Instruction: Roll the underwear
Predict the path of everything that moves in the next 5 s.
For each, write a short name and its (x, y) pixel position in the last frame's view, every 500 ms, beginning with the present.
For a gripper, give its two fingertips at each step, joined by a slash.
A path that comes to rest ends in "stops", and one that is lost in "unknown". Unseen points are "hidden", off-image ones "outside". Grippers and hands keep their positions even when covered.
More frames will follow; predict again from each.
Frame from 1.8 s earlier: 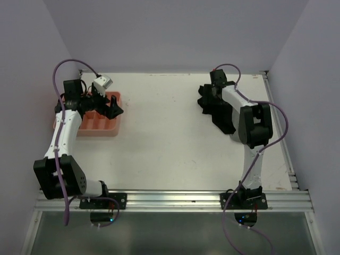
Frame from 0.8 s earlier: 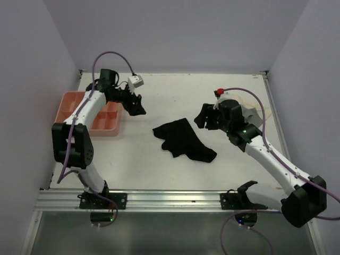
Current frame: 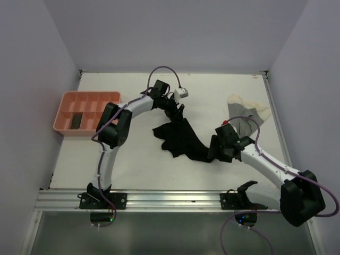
black underwear: (184, 140) (183, 140) (179, 137) (161, 112) (153, 114) (148, 135) (146, 128) (149, 120) (150, 115) (153, 113) (155, 110)
robot's left gripper: (179, 114)/(184, 122) (185, 120)/(187, 122) (182, 118)/(182, 118) (162, 95)/(162, 95) (160, 105)/(160, 105) (154, 110)/(154, 110) (150, 113)/(150, 113) (149, 97)/(149, 97) (147, 92)/(147, 92) (147, 90)/(147, 90) (145, 89)/(145, 89)
robot's right gripper: (208, 156)/(219, 159) (207, 158)/(215, 161) (207, 158)/(207, 158) (200, 136)/(200, 136) (190, 135)/(196, 137) (185, 131)/(193, 129) (175, 150)/(182, 140) (171, 141)/(179, 137) (171, 126)/(176, 127) (167, 110)/(169, 114) (166, 110)/(166, 110)

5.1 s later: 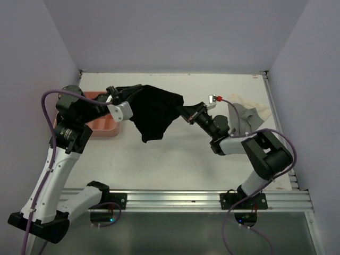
black underwear: (155, 110) (162, 114) (166, 126) (165, 158) (163, 160) (163, 160) (163, 160) (165, 162) (169, 161) (172, 163) (173, 164)
robot's left gripper: (142, 86)/(142, 86) (129, 81)/(129, 81) (135, 108)/(135, 108) (153, 152)/(154, 156) (156, 136)/(157, 143) (136, 122)/(143, 128) (135, 121)/(142, 127) (137, 122)/(142, 127) (155, 142)/(157, 146) (165, 154)/(166, 157) (167, 161)/(168, 164)
robot's right gripper: (175, 107)/(175, 107) (200, 89)/(200, 89) (201, 119)/(202, 119) (191, 131)/(198, 129) (185, 139)/(189, 138) (159, 144)/(169, 146) (164, 149)/(172, 150) (176, 156)/(176, 156) (193, 172)/(193, 172) (197, 178)/(197, 178) (197, 178)/(197, 178)

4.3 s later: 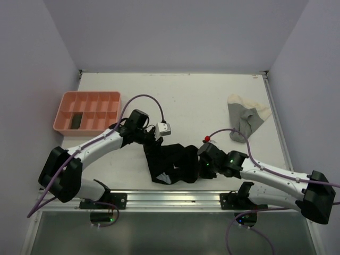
robot's left gripper: (162, 150)/(163, 153) (167, 159)/(168, 162) (166, 160)/(168, 164) (166, 161)/(167, 165) (164, 160)/(167, 165) (166, 163)/(167, 166) (168, 165)/(168, 165) (169, 167)/(169, 167) (162, 134)/(162, 135) (166, 163)/(169, 167) (167, 170)/(169, 174)
robot's right gripper: (196, 176)/(196, 176) (197, 178)/(197, 178) (197, 178)/(197, 178) (197, 178)/(197, 178) (198, 178)/(198, 178) (198, 178)/(198, 178) (200, 179)/(200, 179) (201, 178)/(201, 178) (203, 172)/(203, 172) (204, 176)/(204, 176) (203, 176)/(203, 176)

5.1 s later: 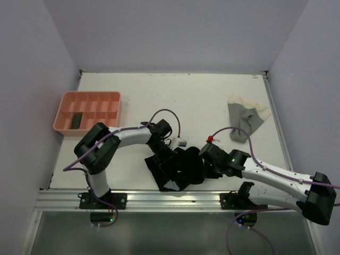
black underwear: (176, 168) (186, 147) (179, 129) (168, 143) (177, 139) (177, 139) (178, 141) (178, 145) stops
robot's left gripper: (167, 172)/(169, 174) (164, 130)/(164, 130) (148, 109)/(148, 109) (139, 120)/(139, 120) (152, 105)/(161, 109) (144, 110)/(151, 115) (148, 129)/(148, 129) (150, 107)/(157, 113) (154, 119)/(154, 119) (152, 122)/(153, 123) (151, 120)/(155, 124)
robot's right gripper: (203, 176)/(203, 176) (207, 167)/(208, 167) (216, 138)/(216, 138) (205, 150)/(205, 150) (212, 134)/(219, 134) (196, 137)/(196, 137) (197, 153)/(197, 153) (191, 138)/(193, 138) (192, 128)/(195, 128) stops

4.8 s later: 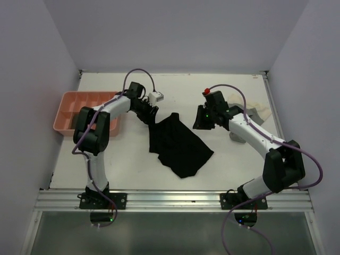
black underwear: (178, 145) (178, 145) (178, 145) (181, 148) (181, 152) (179, 155) (178, 156) stops
robot's left gripper: (151, 120)/(155, 124) (150, 119)/(153, 123) (152, 125)/(152, 125) (158, 129)/(158, 129) (154, 163)/(154, 163) (152, 162)/(152, 162) (153, 161)/(153, 161) (153, 161)/(153, 161) (153, 161)/(153, 161) (153, 161)/(153, 161) (148, 157)/(148, 157)
robot's right gripper: (194, 127)/(197, 127) (194, 127)/(197, 127) (194, 127)/(197, 127) (197, 125)/(199, 126) (190, 132)/(194, 133) (171, 128)/(175, 128) (165, 141)/(169, 141) (165, 140)/(169, 139) (163, 134)/(167, 133) (164, 138)/(166, 137) (168, 135)/(168, 135)

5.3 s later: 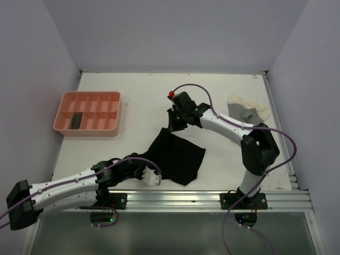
black underwear: (174, 157) (171, 160) (168, 160) (168, 160) (168, 160) (167, 160) (167, 159) (160, 149) stops
robot's left gripper: (142, 161)/(142, 161) (136, 165)/(136, 165) (126, 142)/(130, 152) (136, 126)/(139, 134) (141, 134)/(144, 140) (144, 138)/(146, 142) (147, 132)/(147, 132) (143, 122)/(143, 122) (144, 124)/(144, 124) stops
robot's right gripper: (169, 130)/(169, 130) (163, 123)/(168, 122) (189, 138)/(194, 138) (197, 147)/(204, 148) (194, 147)/(199, 149) (197, 147)/(197, 147) (199, 137)/(199, 137) (200, 139)/(204, 140) (190, 136)/(194, 137) (192, 140)/(197, 141) (194, 137)/(199, 139)

